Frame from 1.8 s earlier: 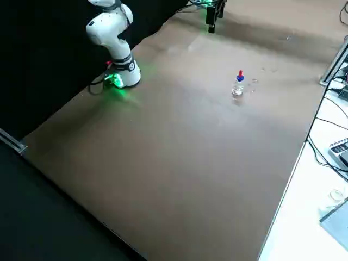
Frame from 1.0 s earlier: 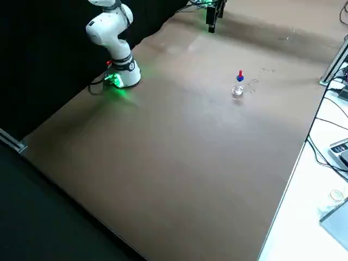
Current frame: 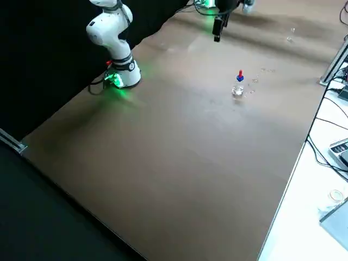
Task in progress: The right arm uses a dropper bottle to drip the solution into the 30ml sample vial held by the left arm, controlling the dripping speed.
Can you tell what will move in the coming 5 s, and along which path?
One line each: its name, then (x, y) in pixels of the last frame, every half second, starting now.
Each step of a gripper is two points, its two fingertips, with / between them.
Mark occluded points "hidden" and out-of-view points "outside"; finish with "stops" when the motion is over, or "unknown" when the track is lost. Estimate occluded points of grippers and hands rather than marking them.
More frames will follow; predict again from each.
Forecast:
small clear sample vial: (291, 35) (291, 35) (291, 35) (291, 35) (291, 35) (291, 34) (291, 34) (291, 33) (283, 38) (279, 40) (277, 41)
left gripper: (216, 41)/(225, 26) (229, 53)/(237, 40) (234, 60)/(240, 50) (236, 67)/(241, 59) (239, 73)/(241, 68) (239, 75)/(241, 71) stops
right gripper: outside (293, 12)/(307, 17) (291, 18)/(304, 23) (288, 26)/(301, 30) (285, 33)/(297, 38) (287, 36)/(296, 39) (287, 36)/(294, 39) (287, 36)/(292, 39) (278, 42)/(284, 44) (274, 44)/(280, 46) (272, 45)/(278, 47)

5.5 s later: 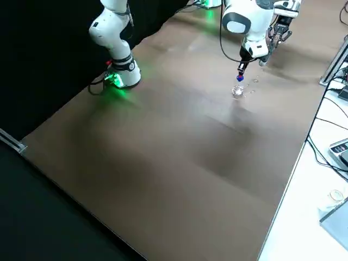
dropper with red bulb: (240, 78) (240, 78) (240, 78) (240, 78) (240, 76) (241, 73) (241, 70) (242, 66) (244, 58) (247, 49) (251, 40)
small clear sample vial: (274, 42) (273, 43) (272, 43) (271, 43) (270, 44) (268, 44) stops
left gripper: (240, 74)/(241, 72) (240, 74)/(241, 72) (240, 74)/(241, 72) (240, 74)/(241, 72) (241, 71)/(242, 69) (241, 69)/(242, 66) (242, 64)/(243, 62) (242, 60)/(243, 58) (245, 52)/(245, 50) (247, 44)/(247, 41) (251, 34)/(252, 32)
right gripper: (270, 46)/(276, 47) (269, 46)/(275, 47) (268, 46)/(274, 48) (267, 46)/(273, 48) (265, 47)/(271, 49) (264, 48)/(270, 50) stops

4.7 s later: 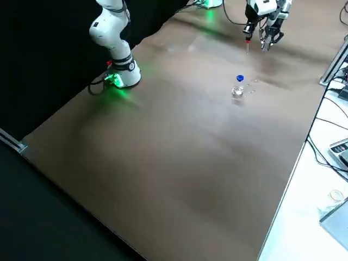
dropper with red bulb: (248, 46) (254, 35) (258, 33) (261, 32) (264, 31) (264, 31) (264, 32) (264, 33) (264, 33) (264, 34) (262, 33)
left gripper: (248, 40)/(249, 38) (254, 29)/(254, 27) (258, 27)/(258, 24) (261, 26)/(261, 23) (264, 25)/(264, 22) (263, 26)/(264, 23) (263, 26)/(264, 23) (263, 27)/(264, 24) (264, 27)/(264, 25) (264, 28)/(264, 25) (261, 27)/(262, 25)

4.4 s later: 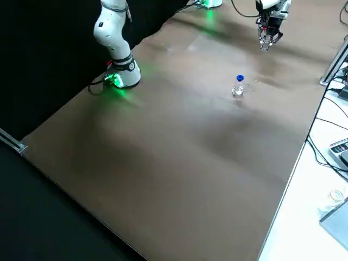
dropper with red bulb: (265, 34) (262, 33) (259, 33) (256, 35) (249, 48) (242, 60) (242, 64) (241, 67) (241, 68) (241, 70) (241, 72)
small clear sample vial: (266, 45) (266, 45) (266, 45) (268, 44) (274, 40) (280, 36) (289, 28) (293, 24) (296, 22) (299, 20) (298, 20)
left gripper: (264, 28)/(265, 26) (262, 27)/(262, 25) (259, 27)/(259, 24) (255, 29)/(256, 27) (249, 42)/(250, 40) (243, 55)/(244, 52) (243, 59)/(244, 57) (243, 61)/(244, 59) (243, 63)/(244, 61) (243, 65)/(244, 63) (242, 67)/(243, 65)
right gripper: (261, 48)/(268, 49) (261, 48)/(268, 49) (261, 48)/(268, 49) (263, 47)/(269, 49) (269, 44)/(275, 46) (275, 41)/(282, 42) (284, 32)/(290, 33) (288, 28)/(294, 29) (291, 26)/(297, 27) (294, 24)/(300, 26) (292, 23)/(298, 25)

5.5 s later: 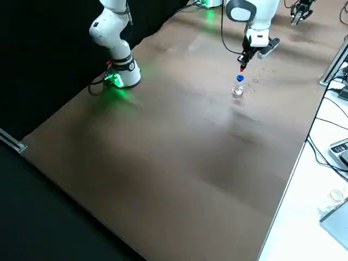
small clear sample vial: (296, 19) (294, 21) (292, 23) (291, 25) stops
left gripper: (242, 69)/(243, 66) (242, 69)/(243, 66) (242, 69)/(243, 66) (241, 68)/(243, 64) (234, 61)/(238, 56) (228, 54)/(233, 47) (223, 47)/(230, 39) (221, 41)/(230, 31) (220, 34)/(230, 22) stops
right gripper: (291, 22)/(297, 24) (289, 24)/(296, 27) (286, 26)/(294, 29) (284, 27)/(293, 30) outside outside outside outside outside outside outside

